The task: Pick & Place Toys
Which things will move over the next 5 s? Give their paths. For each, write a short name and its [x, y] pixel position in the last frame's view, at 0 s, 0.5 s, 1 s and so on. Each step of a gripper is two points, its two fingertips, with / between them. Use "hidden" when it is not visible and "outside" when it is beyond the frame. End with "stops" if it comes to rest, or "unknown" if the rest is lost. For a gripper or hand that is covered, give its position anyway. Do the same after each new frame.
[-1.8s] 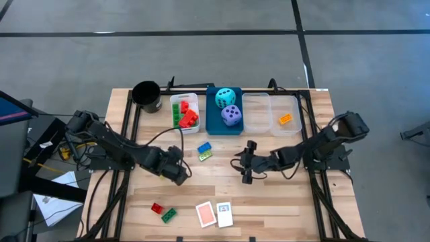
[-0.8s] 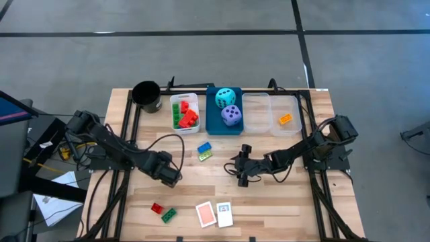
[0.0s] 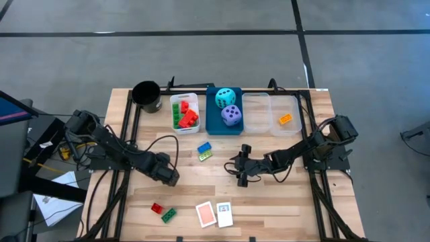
lime green brick: hidden hidden [193, 174] [204, 188] [210, 202] [213, 199] [216, 196] stops
robot's left gripper: [160, 174]/[167, 178] [162, 174]/[164, 175] [192, 180]/[192, 182] [204, 195]/[203, 197] [209, 209]/[207, 210] [213, 202]/[212, 203] stops
robot's right gripper: [228, 169]/[230, 160] [227, 169]/[228, 160] [225, 192]/[223, 181] [226, 200]/[225, 188] [225, 208]/[222, 195] [224, 207]/[221, 195] [221, 201]/[217, 189] [216, 197]/[212, 185] stops

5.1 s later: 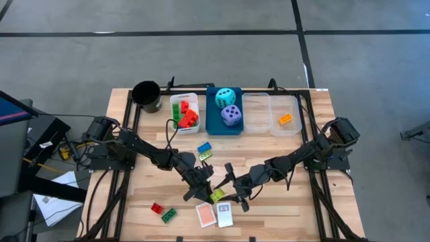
lime green brick: [217, 196] [216, 198] [215, 195] [244, 161] [273, 128] hidden hidden [291, 126] stops
robot's left gripper: [215, 202]/[213, 204] [214, 202]/[213, 204] [209, 187]/[206, 192] [199, 166]/[197, 173] [192, 158]/[193, 166] [195, 156]/[194, 164] [199, 153]/[198, 161] [203, 155]/[203, 162] [204, 144]/[207, 150] [203, 148]/[206, 155] [197, 141]/[203, 151]
robot's right gripper: [217, 199]/[213, 189] [216, 198]/[214, 190] [216, 198]/[213, 191] [221, 171]/[222, 163] [268, 122]/[274, 117] [289, 115]/[296, 113] [282, 117]/[291, 114] [251, 143]/[256, 134] [240, 164]/[243, 154] [230, 174]/[233, 164] [227, 175]/[230, 164]

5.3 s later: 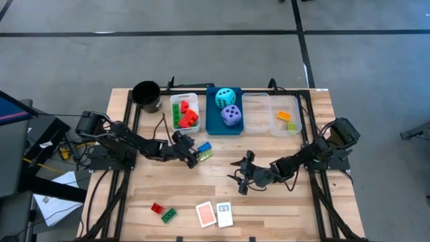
flat lime green brick: [205, 155] [205, 156] [205, 157] [206, 156] [206, 153] [207, 153] [210, 158] [213, 170] [214, 180] [216, 183] [218, 184]
blue brick: [204, 147] [204, 147] [204, 147] [205, 147] [206, 146] [207, 147] [212, 153] [218, 167] [220, 177] [222, 179] [224, 181]
robot's left gripper: [194, 141]/[201, 151] [193, 142]/[200, 152] [197, 148]/[203, 157] [197, 144]/[203, 153] [198, 144]/[203, 152] [200, 147]/[203, 152] [206, 153]/[208, 158] [212, 169]/[212, 174] [214, 177]/[213, 181] [216, 181]/[215, 186] [218, 181]/[217, 186]
robot's right gripper: [227, 175]/[230, 164] [227, 175]/[230, 164] [227, 175]/[230, 164] [227, 175]/[230, 164] [227, 175]/[230, 164] [227, 175]/[230, 164] [227, 175]/[230, 164] [227, 179]/[229, 168] [227, 185]/[227, 174] [227, 183]/[227, 171] [224, 186]/[224, 174]

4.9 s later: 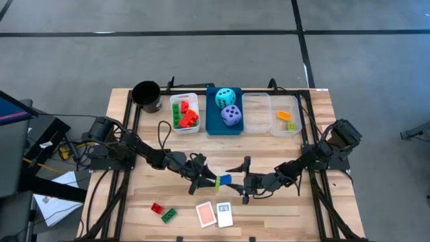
blue brick: [224, 180] [224, 182] [224, 183] [225, 182] [228, 177] [239, 162] [259, 140] [279, 119] hidden hidden hidden
robot's left gripper: [218, 181]/[217, 186] [218, 181]/[217, 186] [218, 181]/[216, 186] [218, 179]/[217, 187] [219, 176]/[217, 186] [204, 167]/[207, 175] [208, 164]/[209, 172] [209, 157]/[209, 165] [209, 156]/[210, 164] [208, 156]/[209, 164] [208, 164]/[208, 172]
robot's right gripper: [225, 184]/[226, 172] [224, 187]/[224, 177] [225, 185]/[224, 179] [225, 184]/[225, 179] [228, 181]/[228, 176] [235, 168]/[237, 162] [241, 155]/[243, 151] [275, 120]/[279, 117] [287, 113]/[292, 111] [277, 115]/[287, 112] [243, 146]/[250, 136]

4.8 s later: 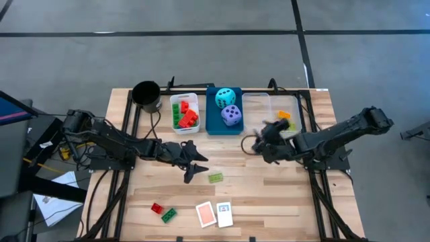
robot's left gripper: [208, 161]/[209, 169] [207, 167]/[207, 176] [207, 159]/[209, 167] [208, 170]/[209, 179] [207, 171]/[209, 182] [207, 170]/[209, 183] [210, 172]/[212, 185] [211, 172]/[214, 185] [211, 172]/[214, 183] [213, 176]/[214, 182] [216, 184]/[216, 190]
robot's right gripper: [255, 128]/[263, 121] [233, 166]/[237, 155] [225, 181]/[228, 170] [223, 183]/[225, 171] [223, 183]/[225, 171] [223, 183]/[226, 171] [223, 183]/[226, 171] [223, 183]/[226, 171] [223, 183]/[226, 171] [224, 183]/[226, 171] [228, 198]/[227, 187]

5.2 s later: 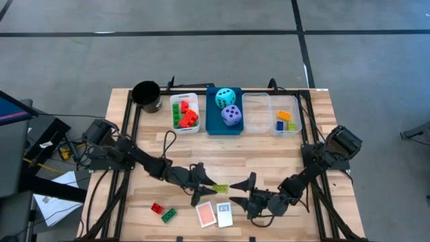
flat lime green brick: [220, 188] [222, 191] [222, 190] [221, 189] [224, 181] [233, 159] [262, 130] [279, 120] [281, 122] [284, 124] [286, 126]
robot's left gripper: [217, 186]/[216, 192] [219, 189]/[218, 195] [219, 188]/[218, 194] [219, 188]/[218, 194] [220, 184]/[218, 196] [214, 171]/[215, 183] [214, 170]/[215, 181] [214, 171]/[215, 180] [214, 171]/[215, 180] [214, 171]/[216, 180] [212, 183]/[211, 192]
robot's right gripper: [229, 197]/[229, 186] [227, 194]/[228, 182] [225, 195]/[225, 186] [225, 192]/[225, 190] [225, 189]/[225, 187] [235, 163]/[237, 161] [247, 131]/[248, 129] [282, 114]/[284, 113] [287, 116]/[290, 115] [266, 127]/[276, 121] [245, 173]/[248, 160]

